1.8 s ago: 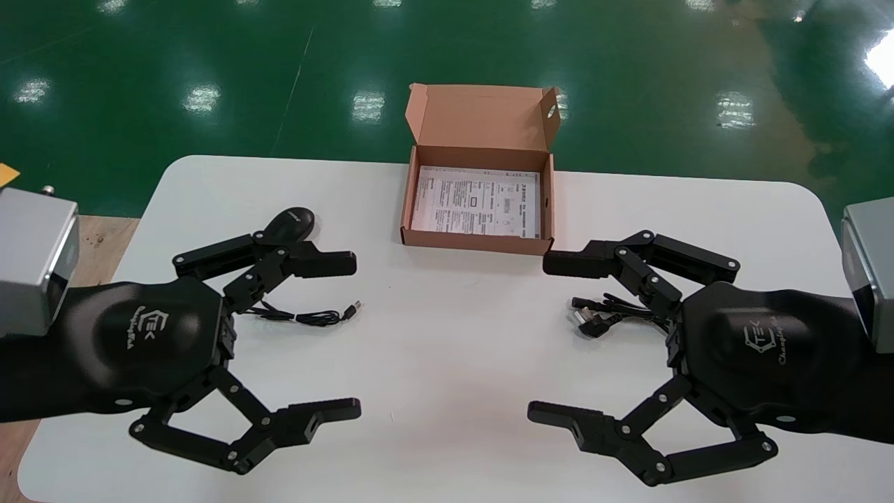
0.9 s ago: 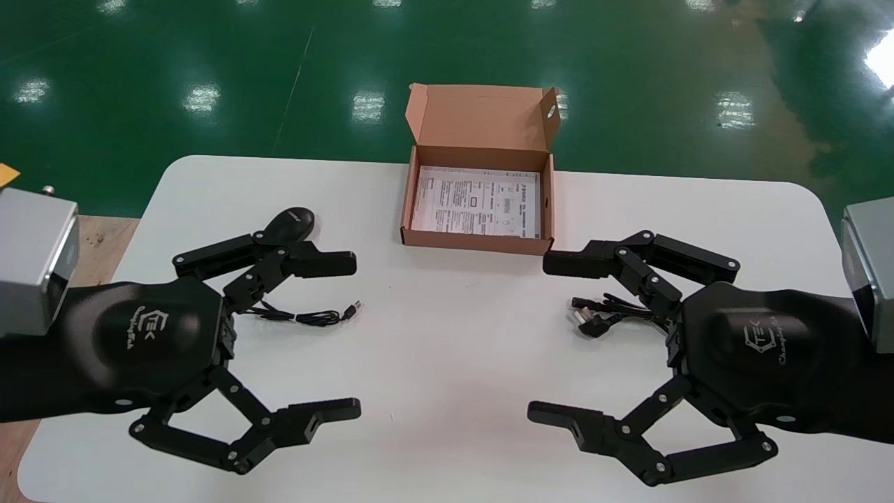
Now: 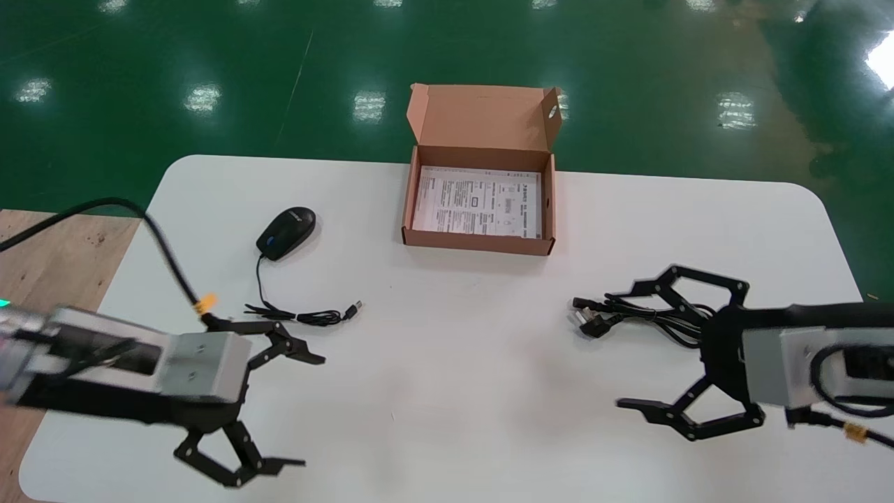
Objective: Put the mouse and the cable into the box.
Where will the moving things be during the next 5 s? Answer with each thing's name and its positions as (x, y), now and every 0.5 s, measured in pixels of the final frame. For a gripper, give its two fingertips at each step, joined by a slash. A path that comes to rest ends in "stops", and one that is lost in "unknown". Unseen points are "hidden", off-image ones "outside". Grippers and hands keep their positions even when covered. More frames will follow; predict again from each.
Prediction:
black wired mouse: (286, 233) (286, 233) (286, 233) (286, 233) (286, 233) (286, 233) (286, 232) (296, 212) (343, 117) (390, 22) (374, 2)
black power cable: (645, 319) (645, 319) (645, 319) (645, 318) (645, 317) (644, 316) (645, 316) (632, 304) (562, 245) (493, 185) (480, 185)
robot's left gripper: (297, 437)/(313, 361) (286, 377)/(298, 318) (281, 347)/(291, 293) (277, 341)/(287, 289) (278, 340)/(288, 291) (284, 332)/(290, 300) (288, 322)/(290, 311) (290, 212)/(290, 208) outside outside outside
robot's right gripper: (619, 382)/(615, 301) (658, 373)/(644, 309) (664, 334)/(653, 278) (667, 326)/(658, 272) (664, 325)/(656, 275) (659, 316)/(654, 283) (655, 305)/(653, 293) (652, 250)/(651, 244) (574, 136)/(573, 130) (498, 152)/(497, 146) (484, 183)/(483, 177)

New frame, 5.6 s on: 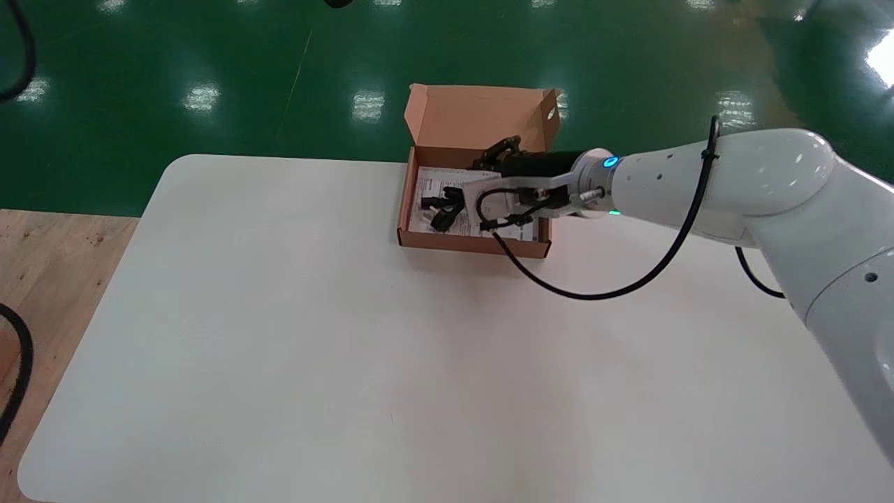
black wired mouse: (337, 1) (474, 163) (475, 212) (503, 224) (510, 222) stops
robot's left gripper: outside (488, 80)/(488, 74) (474, 143)/(472, 139) (477, 179)/(475, 177) (481, 190)/(476, 184) (481, 198)/(464, 179) (459, 213)/(431, 173) (416, 256)/(391, 191) (359, 370)/(352, 264) (338, 426)/(339, 301) (343, 410)/(342, 291)
robot's right gripper: (502, 163)/(501, 151) (699, 86)/(706, 45) (862, 106)/(883, 34) (889, 137)/outside (871, 148)/(890, 72) (759, 172)/(781, 98) (658, 210)/(683, 136) (590, 265)/(613, 184) (553, 361)/(566, 256) (550, 403)/(556, 284) (550, 392)/(559, 277)

